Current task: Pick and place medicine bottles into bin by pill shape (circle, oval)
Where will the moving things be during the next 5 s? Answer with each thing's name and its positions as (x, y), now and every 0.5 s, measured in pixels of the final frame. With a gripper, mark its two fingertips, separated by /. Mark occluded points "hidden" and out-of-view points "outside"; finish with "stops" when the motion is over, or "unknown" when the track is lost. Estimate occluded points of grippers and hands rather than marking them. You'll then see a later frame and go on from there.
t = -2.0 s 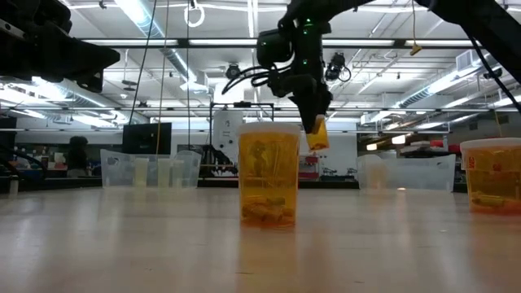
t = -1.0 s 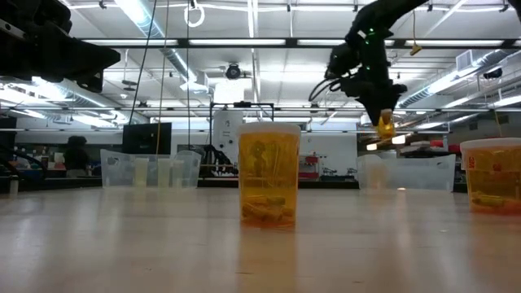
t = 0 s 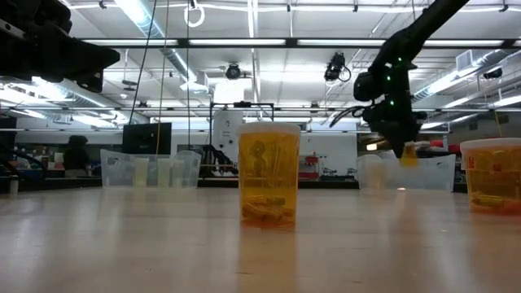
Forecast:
amber pill bottle with white cap: (408, 155) (408, 163) (408, 168) (406, 173) stops
robot's right gripper: (400, 157)/(409, 153) (401, 169)/(412, 166) (398, 169)/(410, 167) (397, 175)/(409, 173) (388, 170)/(403, 168) (383, 152)/(397, 150) (351, 140)/(362, 138) (329, 129)/(333, 133) (346, 114)/(333, 126) (389, 90)/(366, 109) (444, 101)/(409, 116)

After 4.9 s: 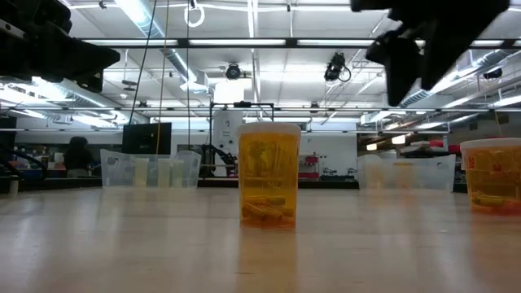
amber pill bottle with red-marked cap: (497, 176) (497, 176) (498, 176) (500, 176) (495, 176) (472, 166) (431, 141) (405, 133) (403, 138) (409, 143) (420, 145)
robot's right gripper: (426, 89)/(396, 106) (475, 139)/(438, 147) (513, 169)/(468, 172) (517, 174)/(479, 176) (512, 176)/(475, 176) (502, 173)/(469, 172) (436, 135)/(420, 135) (406, 134)/(399, 132) (398, 142)/(401, 139) (406, 146)/(412, 142) (415, 148)/(425, 144)

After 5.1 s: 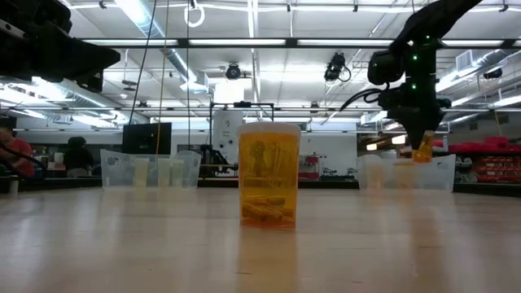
amber pill bottle with red-marked cap: (422, 146) (420, 146) (413, 150) (409, 151) (416, 151) (408, 152) (402, 155) (398, 160) (407, 167) (412, 170) (413, 172)
robot's right gripper: (417, 149)/(427, 145) (413, 148)/(425, 146) (406, 152)/(418, 148) (403, 155)/(414, 151) (410, 155)/(421, 151) (406, 155)/(418, 151) (389, 155)/(402, 153) (391, 164)/(405, 161) (396, 169)/(409, 167) (403, 173)/(417, 170) (405, 173)/(419, 170)

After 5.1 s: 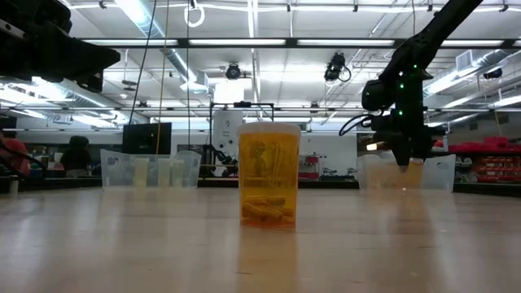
amber pill bottle with red-marked cap: (414, 173) (413, 173) (415, 174) (417, 174) (416, 174) (416, 174) (417, 174) (426, 174) stops
robot's right gripper: (404, 173)/(419, 170) (402, 170)/(417, 166) (408, 168)/(422, 164) (410, 168)/(422, 164) (406, 168)/(420, 163) (405, 168)/(421, 163) (406, 166)/(420, 157) (416, 163)/(429, 151) (401, 156)/(414, 145) (336, 135)/(345, 135) (316, 116)/(318, 123)

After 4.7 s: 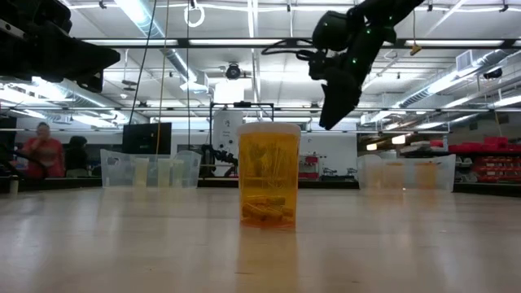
amber pill bottle with white cap: (269, 174) (269, 174) (269, 174) (269, 174) (269, 174) (269, 174) (269, 174) (269, 174) (276, 173) (301, 161) (316, 128)
robot's right gripper: (322, 126)/(328, 130) (312, 104)/(312, 115) (305, 72)/(307, 91) (296, 77)/(299, 98) (239, 65)/(245, 94) (210, 90)/(217, 123) (230, 130)/(222, 148) (270, 143)/(255, 155) (280, 149)/(267, 157) (306, 139)/(294, 145) (327, 128)/(316, 128)

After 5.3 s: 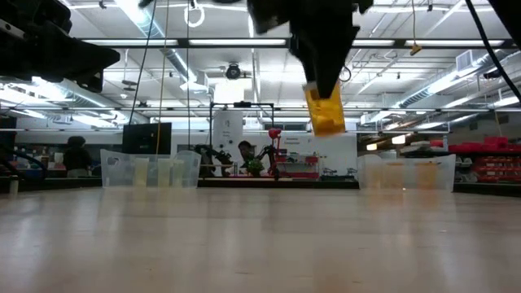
amber pill bottle with white cap: (325, 107) (330, 24) (337, 27) (340, 59) (343, 70) (351, 81) (375, 106) (389, 126) (396, 142) (402, 158) (405, 168)
robot's right gripper: (330, 99)/(321, 102) (329, 18)/(329, 28) (335, 16)/(338, 28) (337, 50)/(342, 57) (338, 64)/(345, 69) (341, 72)/(352, 76) (366, 103)/(377, 102) (379, 123)/(390, 120) (387, 142)/(397, 138) (391, 158)/(402, 153) (394, 172)/(405, 167)

